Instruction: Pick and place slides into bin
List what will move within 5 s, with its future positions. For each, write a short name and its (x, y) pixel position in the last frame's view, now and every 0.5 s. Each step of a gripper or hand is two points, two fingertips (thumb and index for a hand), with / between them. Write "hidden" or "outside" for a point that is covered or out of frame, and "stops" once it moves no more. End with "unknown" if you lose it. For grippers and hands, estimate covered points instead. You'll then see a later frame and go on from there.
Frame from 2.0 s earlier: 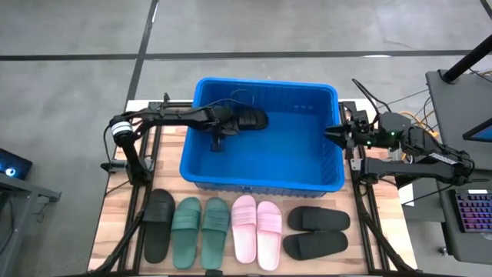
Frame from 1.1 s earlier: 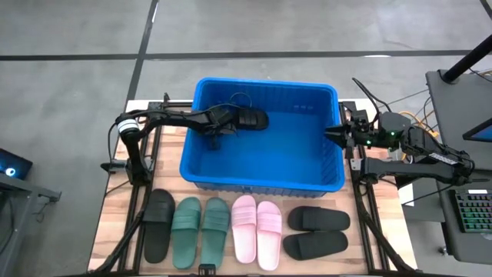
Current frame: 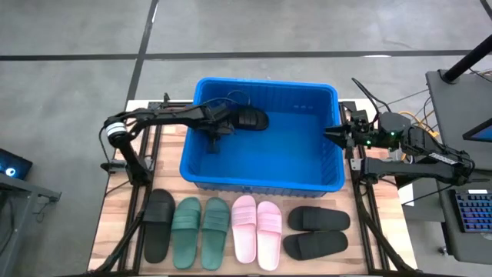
robot's left gripper: (221, 134)/(221, 134) (226, 113)/(226, 113) (203, 98)/(203, 98) (196, 110)/(192, 117) (176, 143)/(176, 146) (165, 152)/(166, 155) (157, 160)/(159, 165) (160, 174)/(161, 179) (160, 170)/(163, 173) (166, 131)/(168, 134) (164, 97)/(165, 102)
robot's right gripper: (322, 134)/(323, 130) (322, 134)/(323, 130) (320, 133)/(322, 129) (315, 135)/(317, 130) stops

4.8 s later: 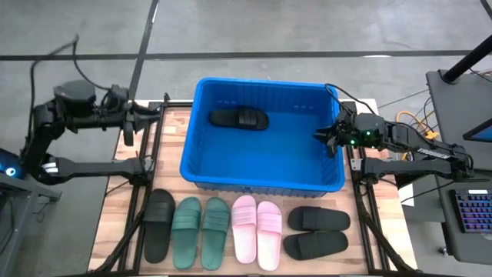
robot's left gripper: (166, 114)/(167, 118) (151, 67)/(154, 72) (155, 66)/(159, 71) (161, 106)/(164, 111) (181, 167)/(182, 172) (168, 198)/(169, 203) (156, 217)/(157, 222) (155, 222)/(155, 231) (155, 220)/(156, 226) (154, 218)/(156, 222) (153, 220)/(153, 220)

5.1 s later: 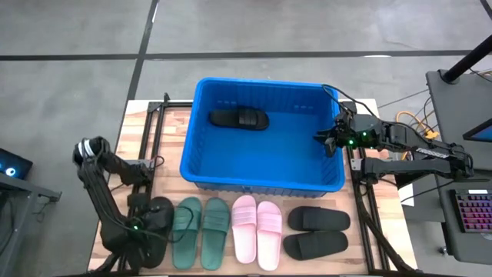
black ribbed slide: (156, 232) (148, 242) (160, 235) (177, 200) (196, 167) (220, 145) (247, 130) (257, 123) (274, 129) (276, 138) (278, 137)
human hand: outside outside outside outside outside outside outside outside (244, 267)/(253, 270) (259, 268)/(266, 272) (264, 266)/(269, 272)
robot's left gripper: (152, 220)/(152, 220) (147, 221)/(147, 221) (164, 212)/(164, 212) (176, 172)/(176, 172) (190, 144)/(190, 144) (218, 113)/(218, 113) (252, 105)/(252, 105) (260, 106)/(260, 106) (278, 112)/(278, 112) (284, 125)/(284, 125) (286, 124)/(286, 124)
robot's right gripper: (313, 137)/(316, 134) (313, 137)/(316, 134) (313, 137)/(316, 134) (312, 136)/(316, 133) (312, 136)/(316, 133) (312, 133)/(315, 130) (314, 115)/(316, 112) (320, 110)/(322, 105) stops

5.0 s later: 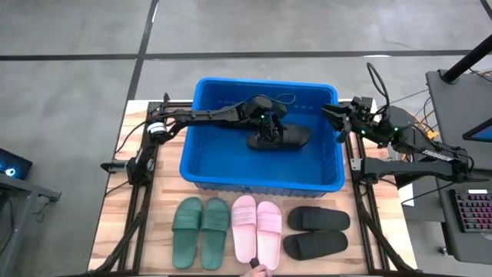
robot's left gripper: (286, 124)/(286, 124) (287, 123)/(285, 126) (286, 125)/(283, 129) (282, 129)/(279, 133) (279, 111)/(279, 117) (243, 89)/(243, 89) (202, 67)/(202, 68) (159, 66)/(159, 67) (157, 75)/(157, 76) (143, 78)/(143, 78) (136, 78)/(136, 79)
robot's right gripper: (320, 110)/(322, 106) (320, 110)/(322, 106) (320, 110)/(322, 106) (320, 110)/(322, 106) (319, 112)/(321, 108) (316, 115)/(318, 110) (290, 119)/(295, 112) (273, 122)/(284, 116) (271, 141)/(281, 135) (275, 143)/(284, 137) (275, 143)/(284, 137)

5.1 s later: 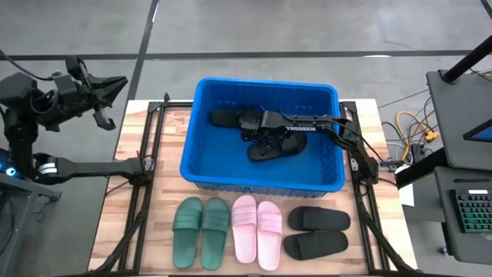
black ribbed slide: (277, 145) (277, 145) (277, 145) (275, 144) (274, 139) (281, 126) (289, 120) (298, 121) (299, 122) stops
robot's right gripper: (275, 143)/(284, 136) (278, 139)/(284, 135) (280, 141)/(285, 137) (281, 139)/(281, 139) (285, 127)/(285, 127) (293, 116)/(293, 116) (299, 110)/(299, 110) (307, 112)/(308, 112) (306, 115)/(308, 113) (304, 116)/(309, 113) (296, 118)/(302, 114)

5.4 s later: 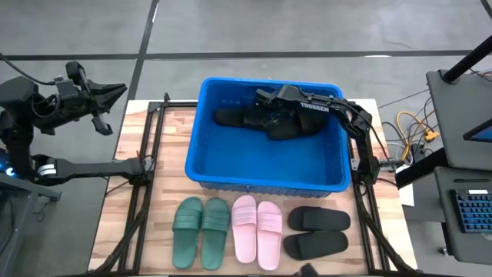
robot's right gripper: (278, 119)/(283, 115) (259, 131)/(261, 129) (267, 142)/(267, 142) (272, 139)/(272, 139) (272, 130)/(272, 130) (275, 122)/(275, 122) (275, 118)/(275, 118) (279, 104)/(282, 102) (292, 114)/(303, 111) (293, 114)/(302, 111) (296, 115)/(305, 111)

